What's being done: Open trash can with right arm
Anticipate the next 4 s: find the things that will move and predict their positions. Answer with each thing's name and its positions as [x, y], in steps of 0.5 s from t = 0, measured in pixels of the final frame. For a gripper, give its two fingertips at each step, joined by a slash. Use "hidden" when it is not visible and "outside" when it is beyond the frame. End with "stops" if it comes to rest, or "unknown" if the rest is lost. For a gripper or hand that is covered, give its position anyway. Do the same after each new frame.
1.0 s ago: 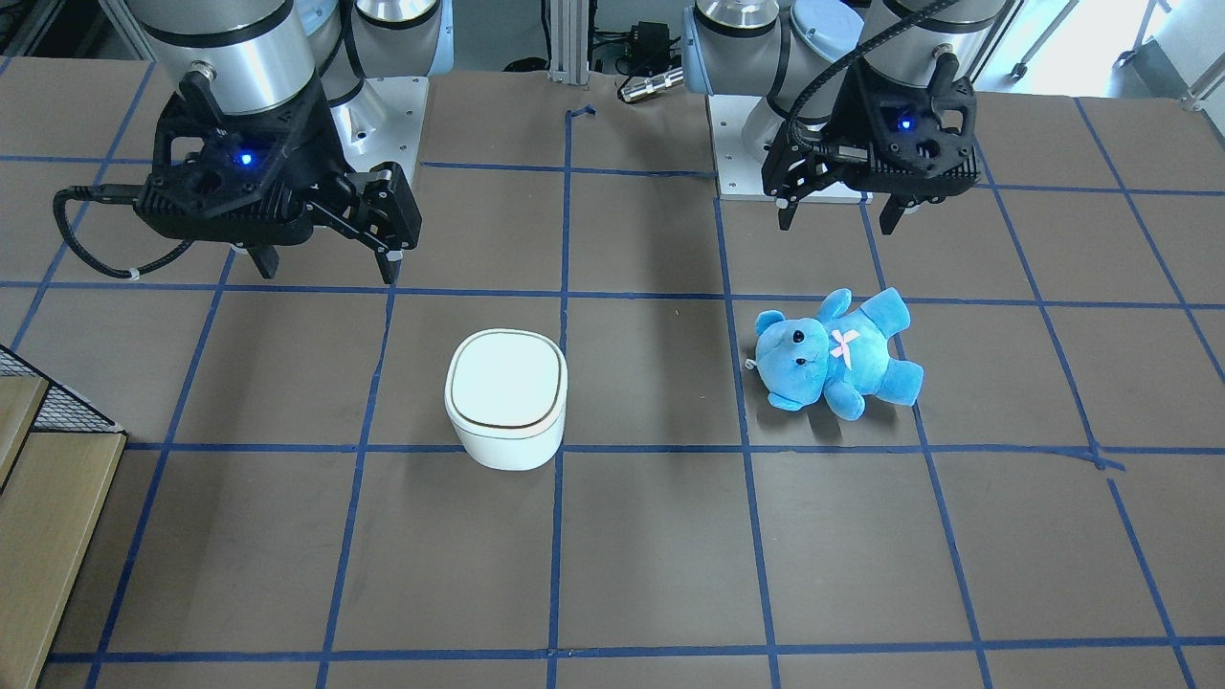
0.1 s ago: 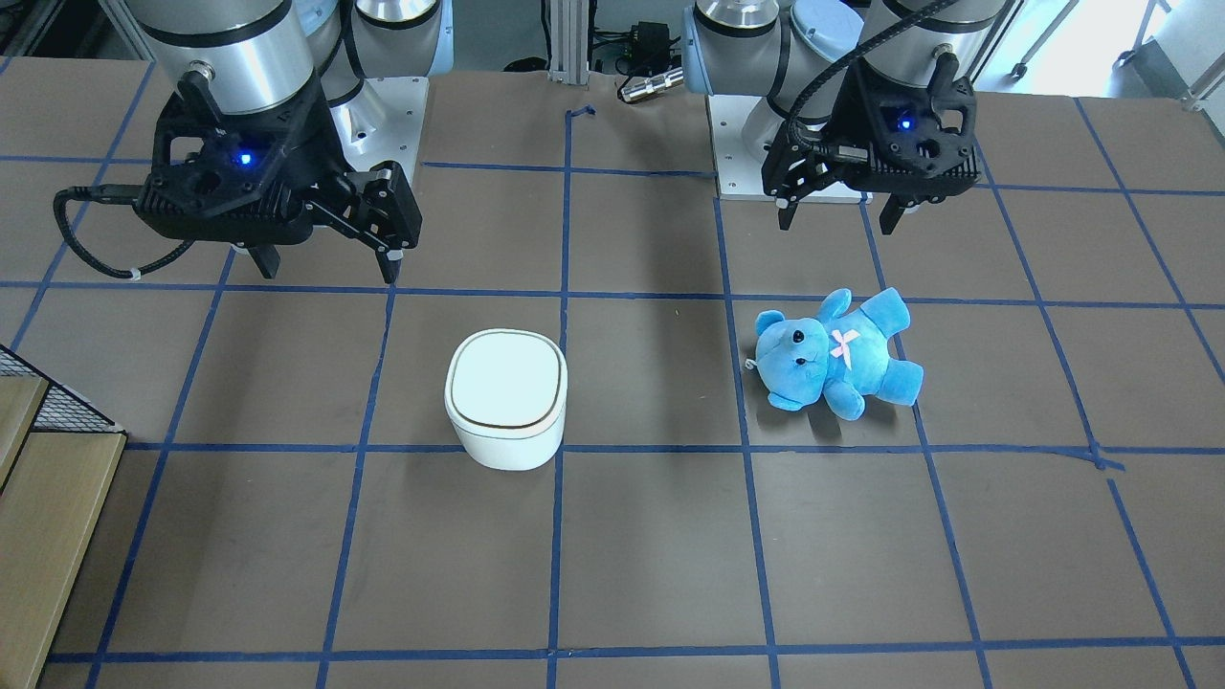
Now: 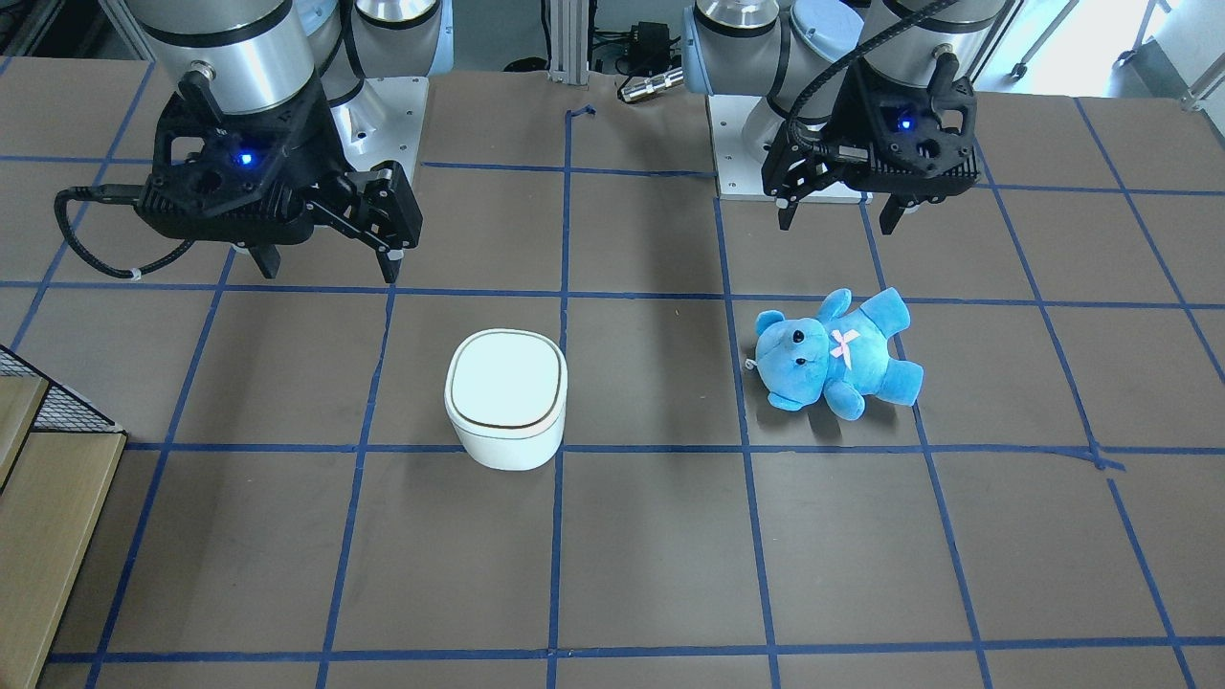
white trash can lid: [505, 377] [505, 377] [505, 377] [505, 377] [505, 377] [507, 376] [522, 366] [530, 360] [530, 360]
robot's right gripper: [386, 275]/[278, 268] [388, 274]/[279, 268] [399, 282]/[305, 277] [444, 334]/[435, 334] [462, 360]/[462, 360] [464, 364]/[464, 364] [475, 338]/[419, 338] [457, 293]/[356, 291] [420, 275]/[315, 273]

